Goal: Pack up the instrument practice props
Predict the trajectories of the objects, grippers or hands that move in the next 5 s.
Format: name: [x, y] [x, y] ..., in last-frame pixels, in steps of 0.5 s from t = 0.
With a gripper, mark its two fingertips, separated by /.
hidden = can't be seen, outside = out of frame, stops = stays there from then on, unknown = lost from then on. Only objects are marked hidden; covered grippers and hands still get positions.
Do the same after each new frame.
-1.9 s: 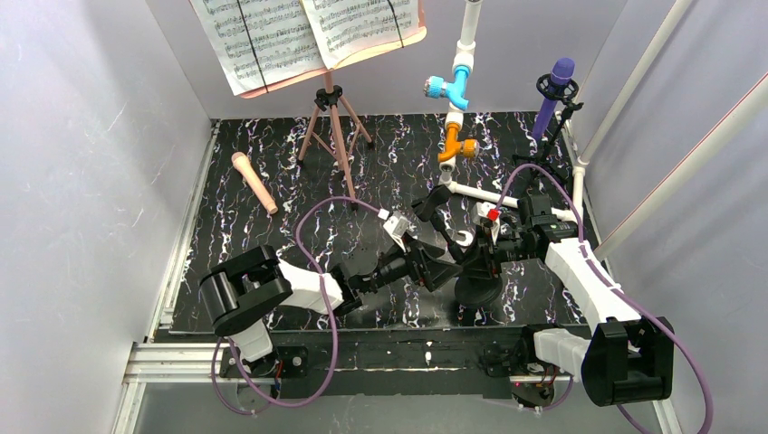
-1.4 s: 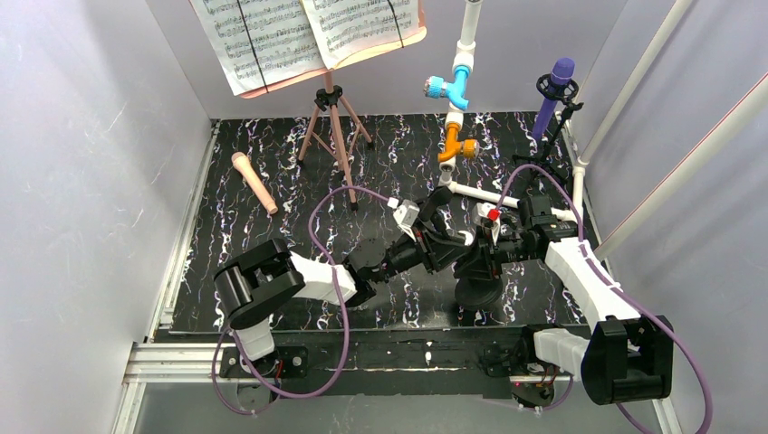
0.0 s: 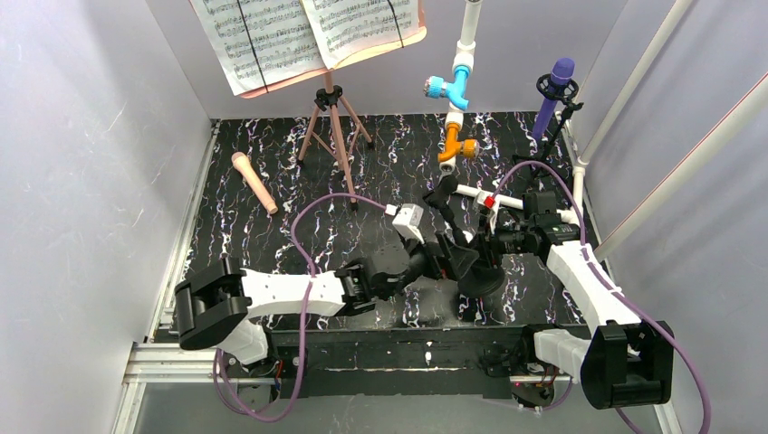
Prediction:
black round-base microphone stand: [466, 243] [464, 257] [464, 258] [464, 258] [464, 258] [434, 258] [378, 245] [296, 218] [252, 205] [231, 197] [227, 195]
left gripper: [467, 246]/[478, 257] [448, 252]/[461, 269] [456, 249]/[465, 260] [461, 248]/[467, 258] [463, 248]/[469, 257] [433, 247]/[439, 256] [375, 235]/[383, 243] [291, 210]/[303, 215] [246, 194]/[259, 198] [225, 185]/[239, 190] [193, 183]/[243, 177]
right gripper: [467, 245]/[468, 258] [463, 256]/[464, 268] [462, 258]/[463, 269] [462, 259]/[463, 270] [460, 258]/[459, 273] stops

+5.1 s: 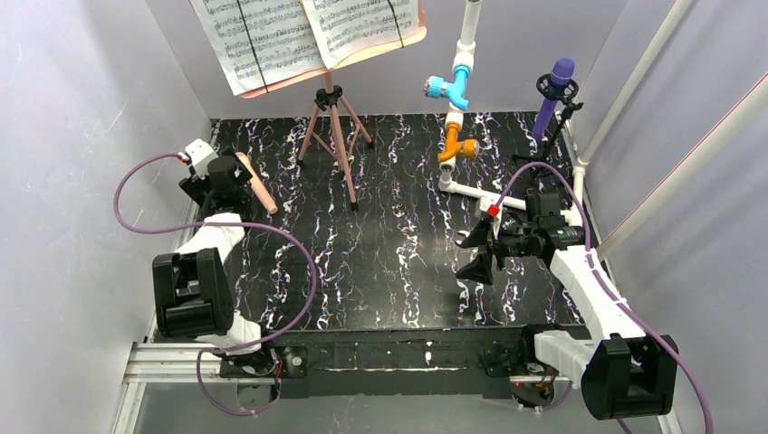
purple microphone: [552, 97] [552, 97] [552, 97] [552, 97] [552, 97] [552, 97] [550, 97] [547, 95] [548, 94] [540, 88] [529, 91]
black tripod stand with shock mount: [551, 134] [551, 134] [551, 134] [551, 134] [551, 134] [551, 134] [550, 134] [547, 133] [545, 131] [535, 125] [524, 130]
left gripper: [182, 183]/[246, 173] [199, 197]/[259, 191] [263, 192]/[288, 221] [286, 206]/[310, 226] stops
right gripper: [460, 246]/[456, 276] [466, 242]/[461, 272] [484, 229]/[475, 258] [500, 188]/[501, 211] [507, 140]/[525, 166] [521, 123]/[570, 127] [538, 115]/[580, 120] [549, 123]/[563, 130] [550, 122]/[556, 134] [539, 120]/[543, 132] [531, 124]/[536, 136]

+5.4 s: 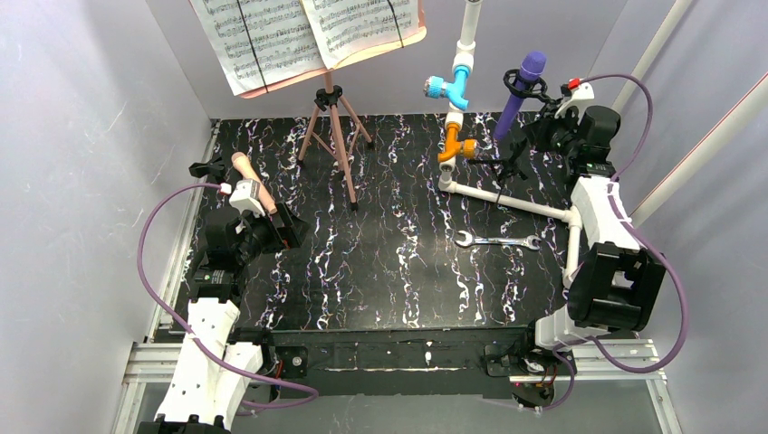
purple microphone: [520, 95] [513, 103] [510, 113] [497, 147] [473, 184] [438, 227] [417, 250] [412, 254] [408, 257] stops
black tripod stand with shock mount: [515, 134] [514, 149] [515, 164] [512, 194] [493, 227] [460, 254] [434, 264] [425, 264] stops
left gripper: [286, 207]/[310, 227] [288, 207]/[312, 227] [295, 210]/[320, 228] [307, 219]/[331, 231] [325, 229]/[344, 244] [344, 237]/[358, 258] [351, 239]/[364, 263] [355, 238]/[368, 264] [361, 235]/[374, 262] [361, 231]/[373, 262] [373, 230]/[385, 271]
right gripper: [524, 128]/[529, 139] [521, 139]/[526, 149] [523, 150]/[528, 160] [517, 181]/[522, 190] [498, 208]/[501, 218] [464, 233]/[466, 243] [440, 241]/[443, 250] [434, 240]/[438, 250] [433, 243]/[435, 254] [432, 240]/[435, 264] [441, 237]/[445, 269]

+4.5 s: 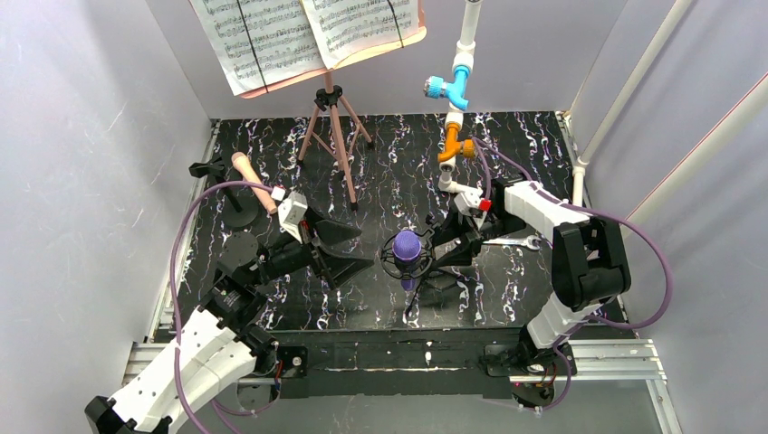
purple microphone: [407, 258] [407, 258] [407, 258] [407, 258] [407, 258] [398, 239] [385, 209] [371, 179] [338, 166] [313, 196] [302, 208]
left gripper: [361, 231]/[373, 261] [373, 230]/[385, 270] [393, 232]/[402, 278] [408, 233]/[414, 270] [413, 233]/[417, 262] [403, 214]/[410, 241] [384, 181]/[398, 211] [366, 149]/[385, 181] [334, 140]/[355, 160] [299, 170]/[317, 172] [284, 178]/[304, 174]
right gripper: [432, 240]/[434, 264] [441, 237]/[445, 269] [446, 234]/[450, 269] stops

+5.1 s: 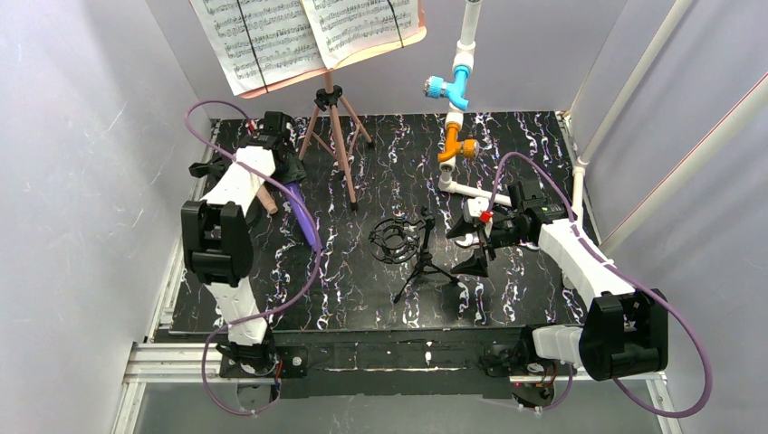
left gripper: [282, 179]/[302, 174] [272, 177]/[290, 172] [268, 178]/[288, 172] [282, 191]/[303, 193] [307, 211]/[328, 224] [317, 218]/[336, 233] [325, 223]/[344, 240] [333, 229]/[352, 247] [342, 235]/[359, 255] [350, 241]/[367, 262] [359, 246]/[375, 270]
right gripper: [445, 236]/[451, 271] [446, 238]/[452, 273] [446, 239]/[452, 273] [449, 240]/[454, 275] [452, 242]/[457, 277] [450, 243]/[454, 276] [447, 245]/[451, 274] [444, 246]/[448, 273] [441, 247]/[446, 271] [438, 248]/[443, 270] [436, 250]/[440, 269]

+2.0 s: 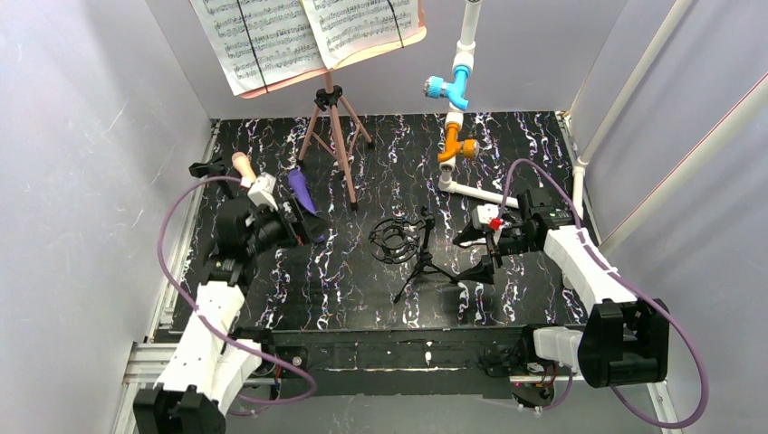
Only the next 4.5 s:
left gripper: [308, 212]/[329, 225] [317, 218]/[336, 233] [325, 224]/[344, 240] [334, 229]/[352, 248] [342, 235]/[360, 255] [350, 241]/[367, 262] [359, 247]/[375, 270] [367, 252]/[383, 277] [376, 258]/[390, 285] [380, 261]/[395, 289]
right gripper: [452, 242]/[457, 277] [450, 243]/[454, 276] [447, 245]/[451, 274] [444, 246]/[448, 273] [441, 247]/[445, 271] [438, 248]/[442, 270] [436, 250]/[440, 269] [433, 251]/[437, 267] stops

